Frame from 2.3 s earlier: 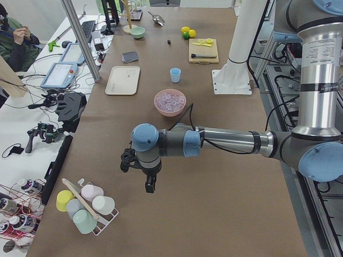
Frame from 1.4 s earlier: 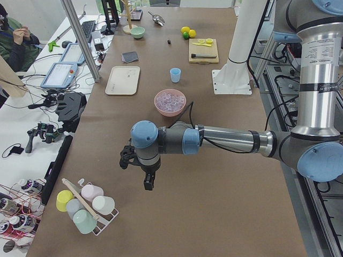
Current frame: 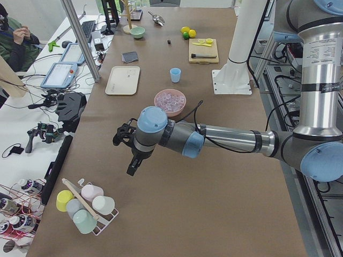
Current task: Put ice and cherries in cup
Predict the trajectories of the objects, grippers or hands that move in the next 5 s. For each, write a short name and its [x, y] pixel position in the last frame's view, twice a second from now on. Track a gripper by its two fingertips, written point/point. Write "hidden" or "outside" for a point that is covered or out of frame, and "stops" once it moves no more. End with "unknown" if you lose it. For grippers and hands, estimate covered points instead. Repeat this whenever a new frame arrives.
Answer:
robot's left gripper: [131, 170]/[142, 154] [128, 164]/[140, 149] [135, 140]/[144, 125] [154, 116]/[155, 101] [169, 96]/[168, 82] [178, 93]/[176, 80] [180, 99]/[179, 87] [179, 100]/[178, 90] [180, 104]/[178, 94] stops

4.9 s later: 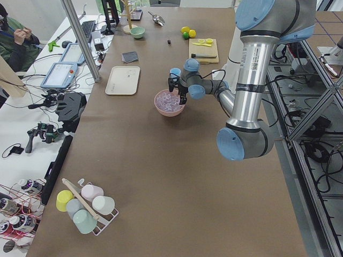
robot's left gripper: [181, 104]/[179, 95] [182, 105]/[181, 96] [183, 105]/[182, 97] [182, 104]/[182, 99] [182, 103]/[181, 99] [177, 98]/[177, 94] [171, 85]/[170, 81] [167, 72]/[167, 68] [174, 70]/[173, 66] [175, 70]/[174, 66] [176, 72]/[175, 63]

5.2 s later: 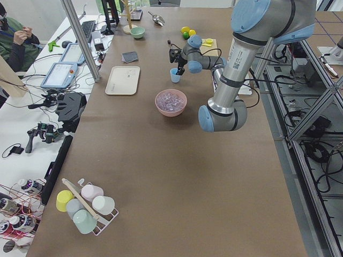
robot's left gripper: [177, 74]/[176, 63] [177, 78]/[177, 67] [172, 93]/[174, 82] [172, 100]/[174, 90] [176, 102]/[176, 93] [180, 104]/[180, 95] [180, 106]/[179, 98] [180, 106]/[179, 99] [180, 105]/[180, 99] [180, 104]/[180, 101] [181, 101]/[180, 97]

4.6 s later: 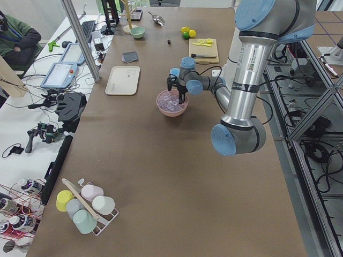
robot's left gripper: [180, 103]/[180, 100] [180, 99]/[180, 96] [175, 86]/[175, 83] [170, 74]/[169, 70] [170, 70]/[169, 66] [173, 70]/[173, 67] [174, 74]/[173, 65] [175, 76]/[174, 65] [172, 89]/[173, 79] [171, 101]/[175, 91] [175, 102]/[178, 93]

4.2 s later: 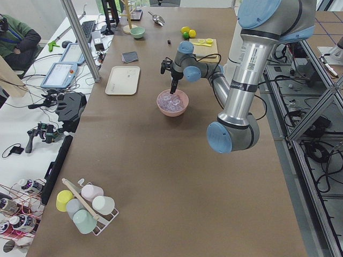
robot's left gripper: [171, 97]/[174, 87] [173, 101]/[177, 92] [175, 103]/[178, 95] [177, 105]/[180, 98] [178, 106]/[181, 100] [179, 104]/[181, 99] [177, 104]/[179, 99] [174, 104]/[176, 100] stops

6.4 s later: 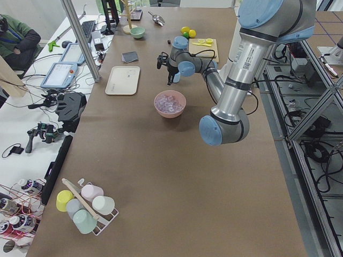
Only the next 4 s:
robot's left gripper: [169, 85]/[170, 82] [170, 76]/[170, 73] [175, 72]/[175, 69] [177, 72]/[176, 69] [177, 74]/[176, 66] [176, 76]/[175, 65] [167, 83]/[169, 73] [151, 105]/[158, 96] [144, 156]/[152, 140]
robot's right gripper: [160, 6]/[159, 2] [160, 6]/[159, 2] [160, 6]/[159, 2] [160, 6]/[159, 2] [160, 6]/[159, 2] [158, 11]/[158, 8] [157, 21]/[158, 18] [160, 29]/[161, 25] [164, 34]/[164, 29]

